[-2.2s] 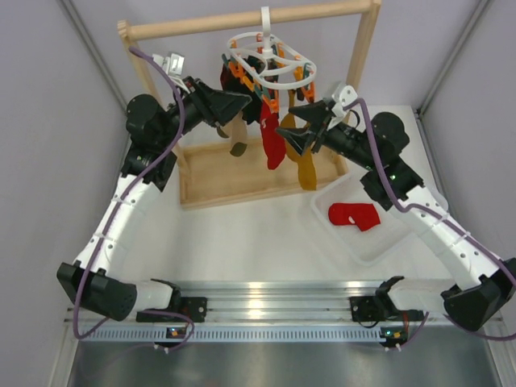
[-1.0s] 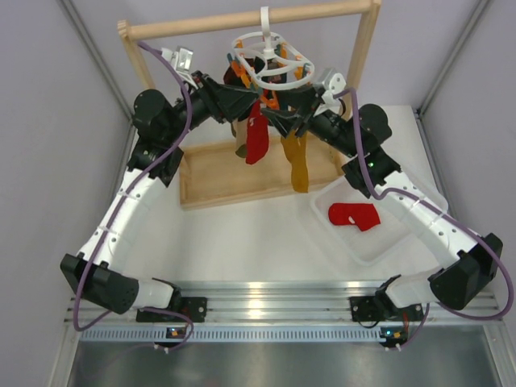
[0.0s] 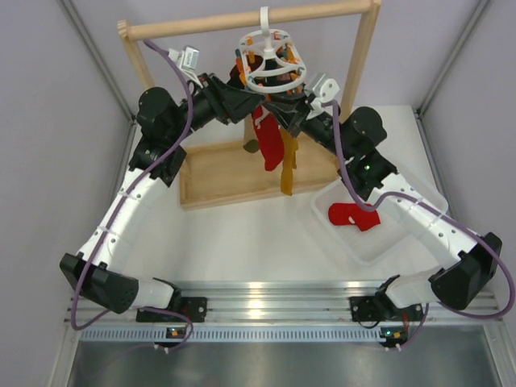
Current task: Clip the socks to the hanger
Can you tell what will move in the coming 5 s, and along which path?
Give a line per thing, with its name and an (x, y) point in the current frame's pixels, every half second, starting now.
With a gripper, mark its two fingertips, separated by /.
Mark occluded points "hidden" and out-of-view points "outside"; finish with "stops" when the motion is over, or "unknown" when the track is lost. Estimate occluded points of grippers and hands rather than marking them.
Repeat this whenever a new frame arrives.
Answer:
red sock: (355, 215) (355, 215) (355, 215) (355, 215) (355, 215) (355, 215) (355, 215) (355, 215) (354, 215) (353, 208) (338, 190)
robot's left gripper: (256, 94)/(264, 95) (259, 93)/(267, 93) (262, 91)/(270, 91) (264, 89)/(269, 90) (268, 90)/(270, 90) (269, 92)/(271, 92) (272, 95)/(274, 95) (273, 96)/(275, 96) (275, 99)/(276, 99) stops
robot's right gripper: (264, 99)/(266, 96) (264, 98)/(266, 95) (264, 96)/(266, 93) (264, 96)/(267, 94) (266, 118)/(281, 100) (333, 168)/(345, 156) (354, 211)/(360, 202) (363, 231)/(365, 213) (363, 230)/(363, 217) (363, 222)/(363, 222) (352, 163)/(352, 162)

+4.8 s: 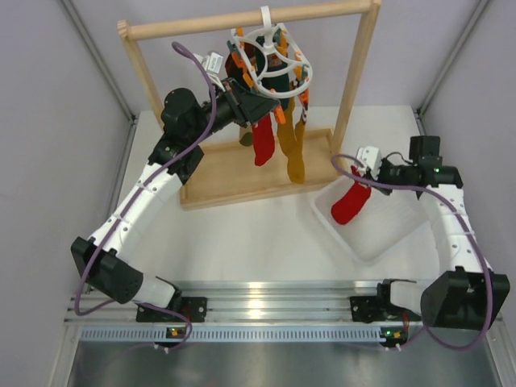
red sock: (352, 199) (317, 175) (292, 163) (286, 157) (287, 149) (288, 145) (286, 146) (284, 147) (283, 146) (283, 144) (284, 138)
robot's left gripper: (275, 100)/(277, 100) (276, 100)/(278, 100) (279, 101)/(281, 101) (280, 101)/(281, 101) (279, 99)/(280, 99) (278, 99)/(279, 99) (278, 99)/(279, 99) (278, 99)/(279, 99) (278, 99)/(279, 98) (274, 98)/(279, 96) (259, 103)/(270, 99)
robot's right gripper: (361, 181)/(361, 180) (321, 163)/(322, 162) (293, 149)/(293, 148) (288, 138)/(288, 137) (289, 127)/(289, 126) (289, 126)/(290, 125) (287, 127)/(287, 126) (283, 128)/(283, 127) (282, 127)/(283, 126) (282, 124)/(283, 123) (283, 121)/(284, 121)

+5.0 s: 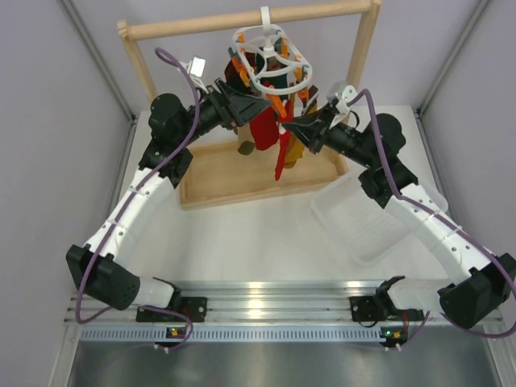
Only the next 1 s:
red sock: (284, 138) (269, 139) (272, 136)
robot's left gripper: (257, 104)/(269, 101) (213, 138)/(237, 143) (167, 177)/(197, 185)
robot's right gripper: (283, 121)/(284, 120) (286, 154)/(306, 131) (332, 183)/(360, 162)

